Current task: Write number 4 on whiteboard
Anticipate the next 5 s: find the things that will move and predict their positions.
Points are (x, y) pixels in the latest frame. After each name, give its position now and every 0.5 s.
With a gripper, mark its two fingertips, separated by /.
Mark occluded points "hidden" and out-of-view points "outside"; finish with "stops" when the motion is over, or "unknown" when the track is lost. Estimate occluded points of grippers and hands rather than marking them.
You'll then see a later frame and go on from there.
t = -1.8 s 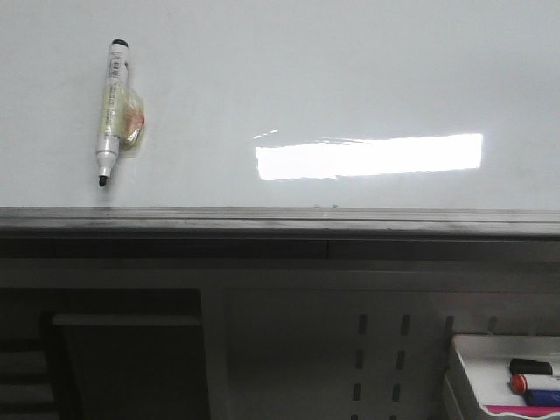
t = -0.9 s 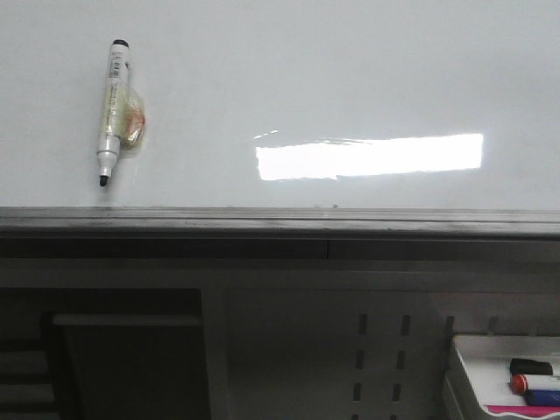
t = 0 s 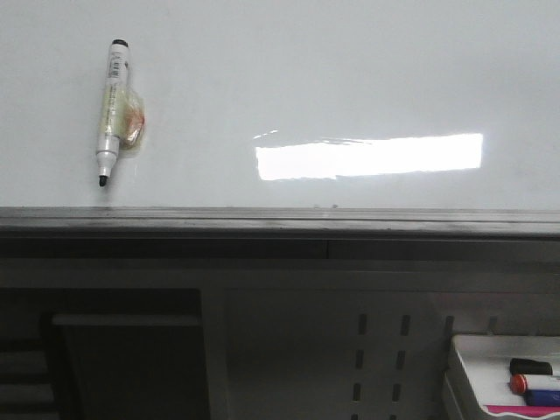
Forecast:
white marker with taped magnet: (114, 112) (114, 112) (114, 112) (114, 112) (120, 105) (136, 88) (153, 71) (191, 58) (213, 61) (234, 65) (237, 71)
left gripper: outside outside outside outside (84, 104)/(78, 86) (108, 111)/(97, 91) (133, 117)/(117, 97) (162, 118)/(143, 78) (178, 118)/(165, 73) (195, 118)/(188, 68) (149, 89)/(144, 50)
right gripper: outside outside outside outside outside outside outside (453, 48)/(473, 70) (364, 45)/(390, 59) (274, 42)/(307, 48) (249, 50)/(281, 53)

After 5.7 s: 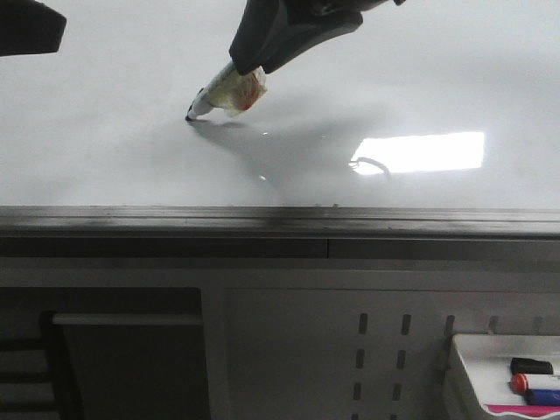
white marker with taped magnet: (235, 81) (279, 38) (267, 29) (260, 42) (246, 117) (190, 129) (166, 128) (150, 114) (140, 92) (71, 50) (86, 90)
left gripper: (63, 37)/(58, 21) (63, 37)/(58, 21) (63, 37)/(58, 21) (63, 37)/(58, 21) (82, 55)/(73, 32) (159, 138)/(133, 84) (160, 182)/(132, 124) (157, 186)/(128, 137) (151, 163)/(123, 131) (96, 107)/(87, 38) (110, 118)/(103, 56)
right gripper: (237, 66)/(263, 67) (291, 15)/(317, 16) (277, 9)/(303, 10) (269, 22)/(295, 23) (252, 93)/(281, 92) (193, 101)/(227, 98) (172, 95)/(210, 93) (147, 86)/(209, 80) (118, 77)/(219, 60) (159, 32)/(254, 23) (161, 33)/(255, 24)

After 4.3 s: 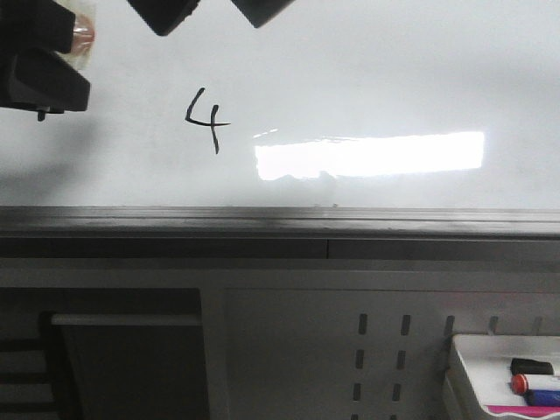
white marker with taped magnet: (63, 31) (83, 77) (86, 101) stops
left gripper: (87, 96)/(72, 33) (109, 123)/(111, 45) (100, 86)/(57, 81) outside outside outside outside outside outside outside outside

